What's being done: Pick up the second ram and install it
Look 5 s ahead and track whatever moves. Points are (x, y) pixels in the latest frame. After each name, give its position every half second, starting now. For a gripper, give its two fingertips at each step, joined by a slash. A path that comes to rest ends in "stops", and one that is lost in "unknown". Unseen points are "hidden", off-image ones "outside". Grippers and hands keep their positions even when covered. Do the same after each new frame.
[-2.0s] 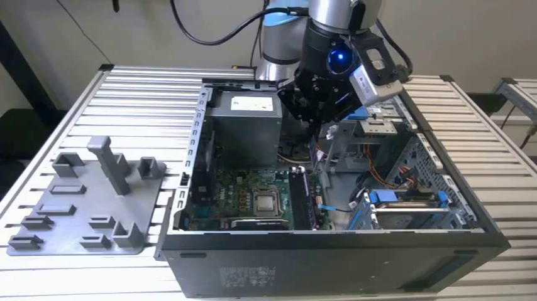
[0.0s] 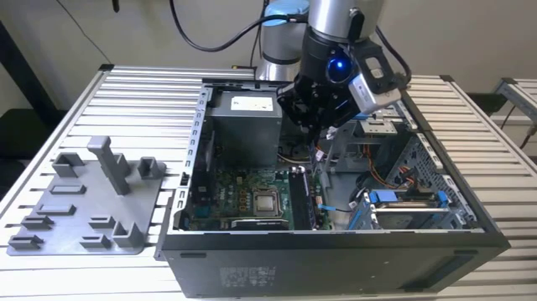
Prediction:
RAM stick: (312, 156) (312, 156) (312, 157) (312, 157) (312, 159) (311, 160) (311, 161) (310, 163) stops

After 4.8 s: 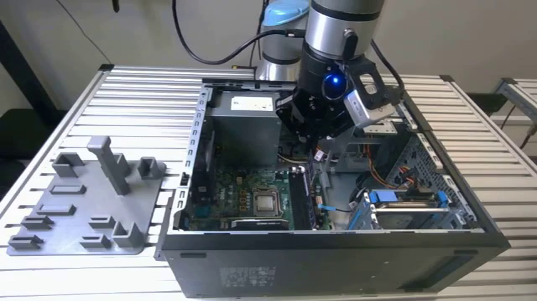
RAM stick: (310, 166) (309, 166) (308, 169) (308, 171) (308, 171) (307, 173) (306, 176) (305, 178) (304, 180) stops
gripper: (311, 150)/(308, 150) (310, 151)/(307, 151) (309, 155)/(306, 155) (309, 155)/(306, 155) (309, 156)/(306, 156) (308, 159)/(305, 159) (306, 162)/(303, 162) (306, 163)/(303, 163) (306, 163)/(303, 163) (305, 165)/(303, 165) (304, 168)/(301, 168)

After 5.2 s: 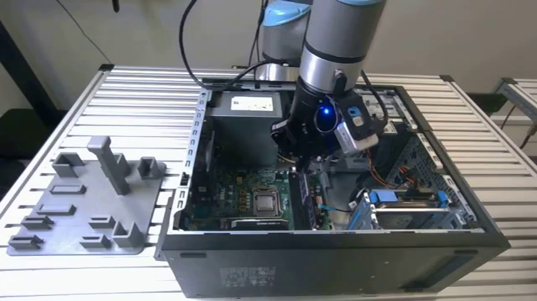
RAM stick: (303, 183) (302, 185) (301, 188) (300, 191) (299, 193) (299, 195) (298, 197) (298, 199) stops
gripper: (303, 168)/(300, 168) (301, 170)/(298, 170) (300, 174)/(298, 174) (300, 178)/(297, 178) (300, 180)/(297, 180) (300, 182)/(297, 182) (300, 184)/(297, 184) (300, 188)/(297, 187) stops

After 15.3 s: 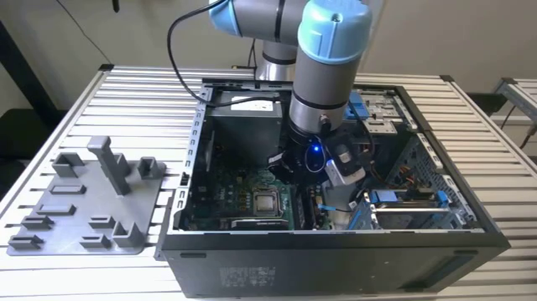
gripper: (302, 193)/(299, 193) (301, 193)/(299, 193) (301, 193)/(299, 193) (301, 194)/(299, 194) (301, 195)/(299, 195) (301, 196)/(299, 196) (301, 196)/(299, 196) (303, 196)/(297, 196) (306, 193)/(296, 193) (307, 186)/(297, 186) (308, 180)/(298, 180)

